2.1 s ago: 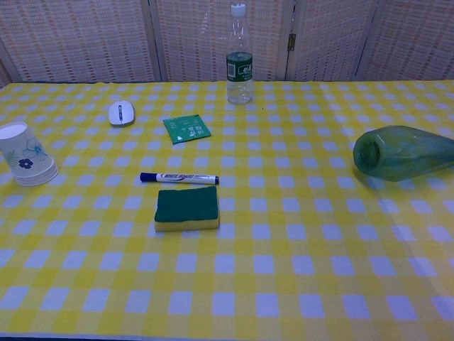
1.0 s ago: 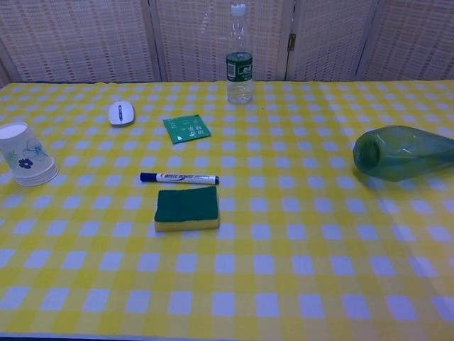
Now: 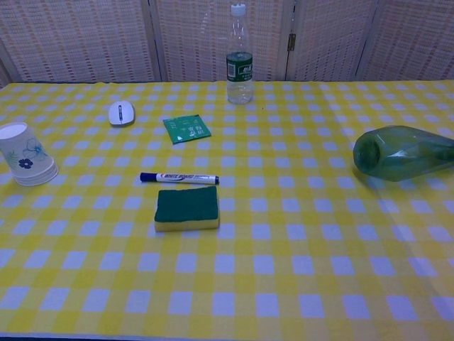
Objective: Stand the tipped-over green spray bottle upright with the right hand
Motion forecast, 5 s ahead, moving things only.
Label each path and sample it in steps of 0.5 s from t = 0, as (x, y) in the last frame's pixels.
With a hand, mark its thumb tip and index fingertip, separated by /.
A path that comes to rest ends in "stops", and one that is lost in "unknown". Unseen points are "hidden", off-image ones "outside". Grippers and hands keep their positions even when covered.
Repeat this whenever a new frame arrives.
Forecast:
green spray bottle: (407, 153) (392, 153) (378, 155) (379, 154) (382, 155) (396, 153) (411, 147) (422, 140) stops
right robot hand: outside outside (398, 133)/(368, 102) (375, 126)/(346, 88) (334, 146)/(304, 106) (361, 174)/(324, 135) (411, 170)/(376, 133) (449, 152)/(424, 116) (453, 124)/(433, 85) (440, 120)/(429, 83) (417, 128)/(411, 97)

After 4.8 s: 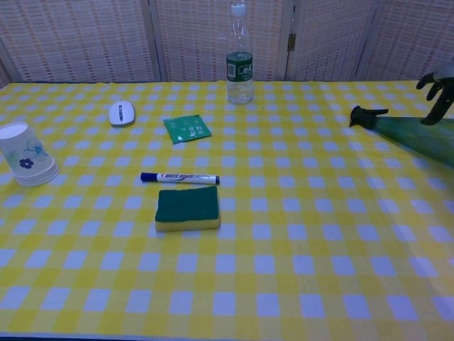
green spray bottle: (423, 139) (423, 139) (420, 136) (397, 114) (382, 68) (389, 73) (392, 97) (400, 106) (409, 112) stops
right robot hand: (421, 122)/(417, 88) (411, 137)/(401, 110) (396, 132)/(389, 117) (358, 100)/(357, 81) (360, 34)/(364, 17) (389, 39)/(394, 15) (395, 70)/(400, 43) (406, 84)/(407, 58) (416, 94)/(407, 70) outside outside

